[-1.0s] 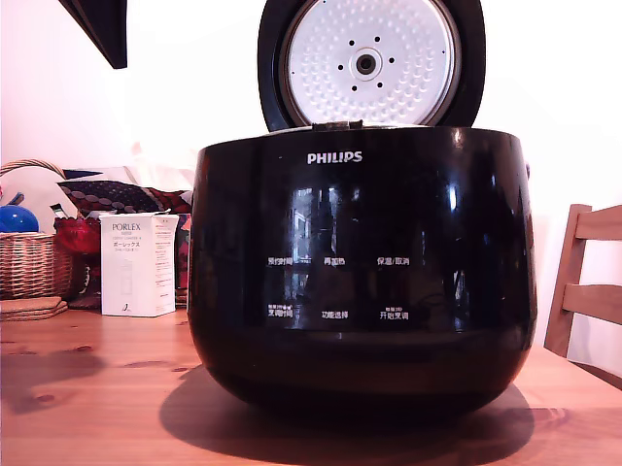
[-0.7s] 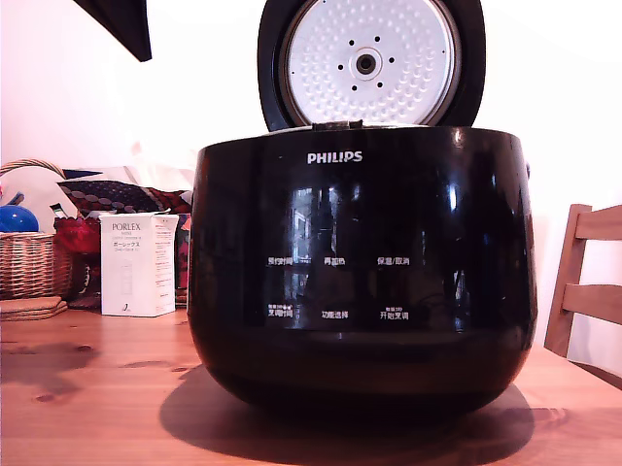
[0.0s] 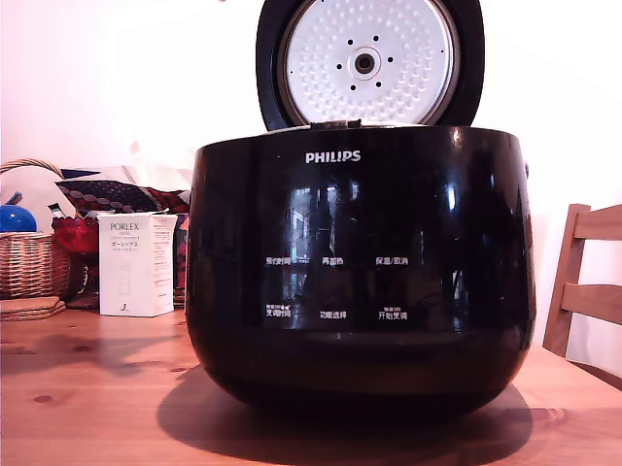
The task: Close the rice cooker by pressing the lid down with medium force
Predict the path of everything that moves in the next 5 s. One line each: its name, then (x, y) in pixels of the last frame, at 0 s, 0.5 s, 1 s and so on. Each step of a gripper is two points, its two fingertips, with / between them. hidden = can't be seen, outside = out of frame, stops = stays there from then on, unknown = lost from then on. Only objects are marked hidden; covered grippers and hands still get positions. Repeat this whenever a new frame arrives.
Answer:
black rice cooker lid: (370, 60) (370, 60) (370, 60) (370, 58) (367, 55) (362, 54) (359, 65) (359, 87) (360, 93) (360, 89) (360, 94)
black robot gripper: outside outside outside outside outside outside (321, 42)/(332, 38) (324, 75)/(335, 71) (321, 83)/(332, 79) (285, 87)/(293, 80) (275, 92)/(282, 84)

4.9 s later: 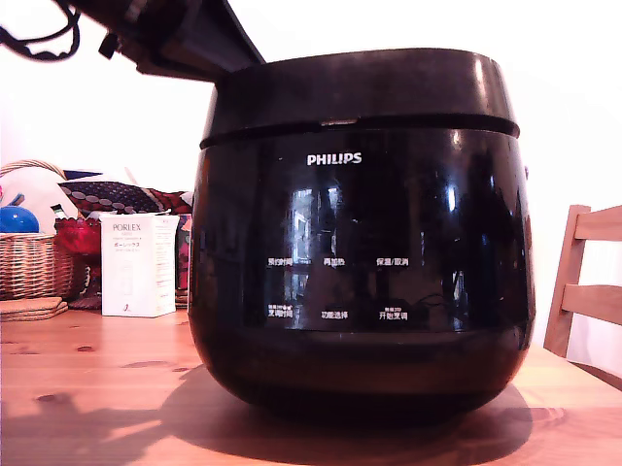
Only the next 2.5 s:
black robot gripper: (272, 93)/(279, 85) (291, 84)/(297, 77) (293, 85)/(298, 79) (303, 88)/(309, 82) (210, 40)/(215, 33) (155, 12)/(158, 4)

